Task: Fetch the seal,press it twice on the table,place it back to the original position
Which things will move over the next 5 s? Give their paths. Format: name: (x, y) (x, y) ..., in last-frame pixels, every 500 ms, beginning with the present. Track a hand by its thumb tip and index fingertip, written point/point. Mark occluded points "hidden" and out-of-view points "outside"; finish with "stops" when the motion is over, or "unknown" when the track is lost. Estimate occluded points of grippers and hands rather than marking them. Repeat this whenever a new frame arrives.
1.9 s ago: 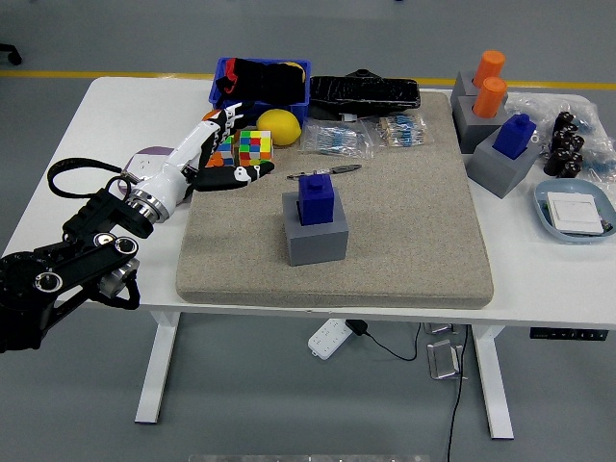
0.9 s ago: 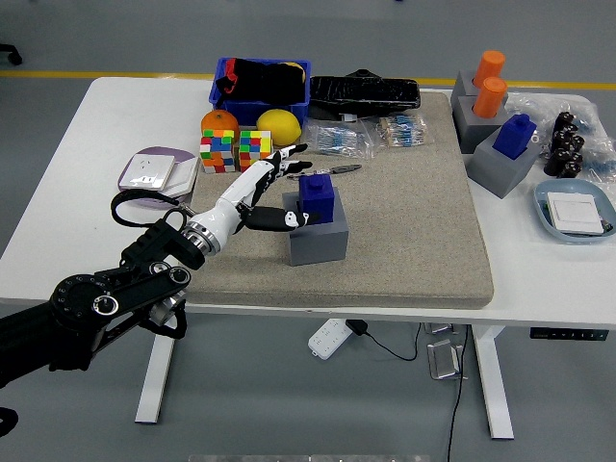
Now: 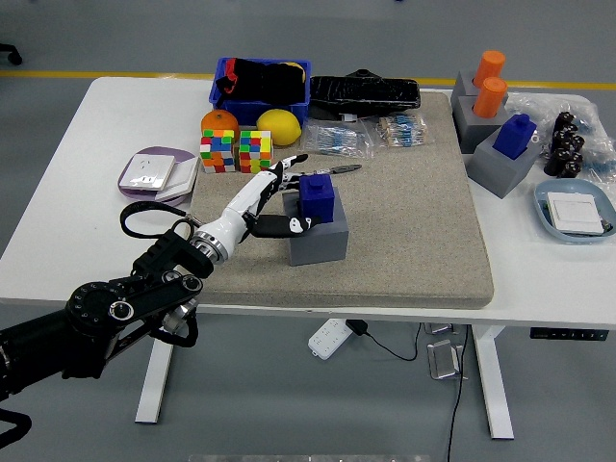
blue square seal: (317, 200) (317, 200) (317, 200) (317, 193) (301, 172) (272, 172) (251, 185) (238, 194) (247, 209) (249, 211) (247, 175)
robot hand: (320, 221)/(307, 156) (315, 214)/(306, 155) (316, 212)/(307, 156) (318, 204)/(307, 148) (303, 182)/(289, 127) (271, 182)/(254, 132) (251, 195)/(231, 149) (238, 206)/(224, 157) (248, 223)/(240, 172) (253, 225)/(247, 176) (251, 191)/(240, 138)

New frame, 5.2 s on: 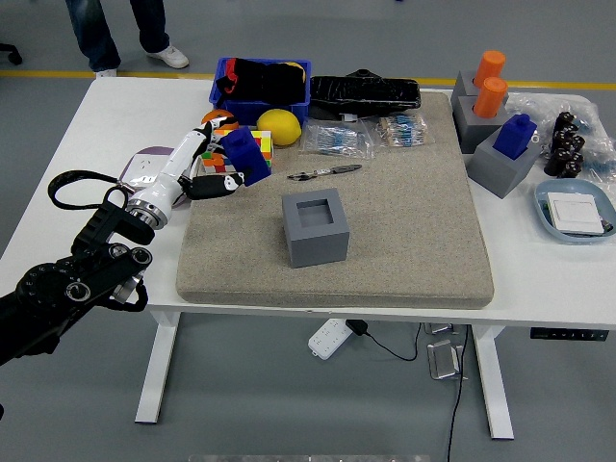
blue square seal: (245, 157) (290, 171) (313, 191) (316, 197) (311, 199) (308, 193) (309, 198) stops
robot hand: (249, 173)/(236, 119) (291, 187)/(286, 132) (314, 205)/(314, 151) (317, 212)/(319, 158) (313, 215)/(316, 163) (310, 207)/(313, 154) (309, 214)/(316, 161) (315, 218)/(323, 164) (316, 213)/(326, 160) (312, 211)/(324, 157) (311, 217)/(324, 164)

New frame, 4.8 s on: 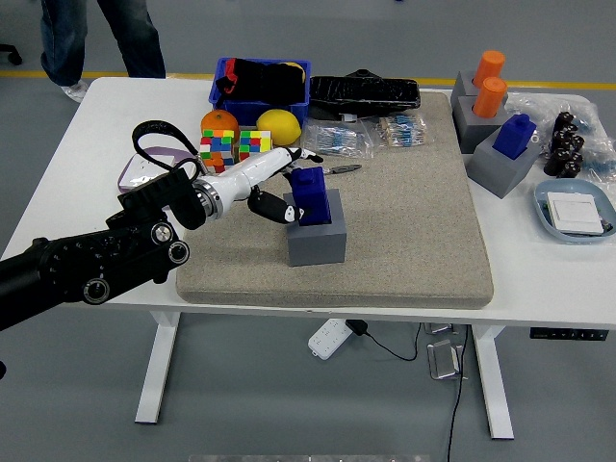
robot hand: (310, 213)/(322, 160) (312, 222)/(327, 171) (314, 219)/(326, 169) (309, 230)/(321, 161) (325, 183)/(314, 140) (222, 77)/(207, 58) (124, 81)/(90, 62) (96, 94)/(56, 74) (91, 101)/(50, 82) (94, 96)/(54, 76) (97, 93)/(56, 71)

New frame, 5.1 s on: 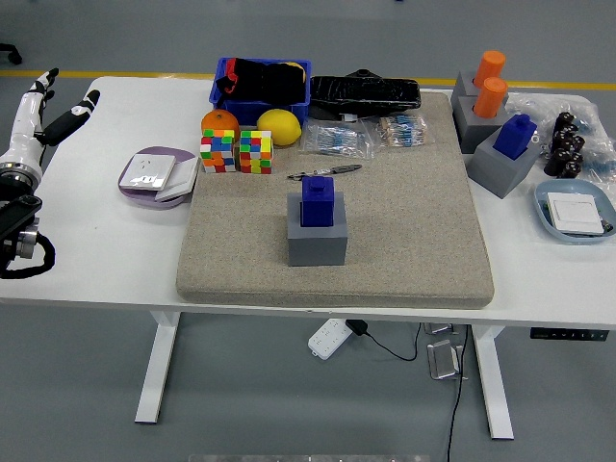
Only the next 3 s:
robot hand: (97, 92)/(57, 70) (104, 98)/(65, 74) (107, 95)/(67, 71) (111, 97)/(72, 73) (112, 94)/(74, 70) stops

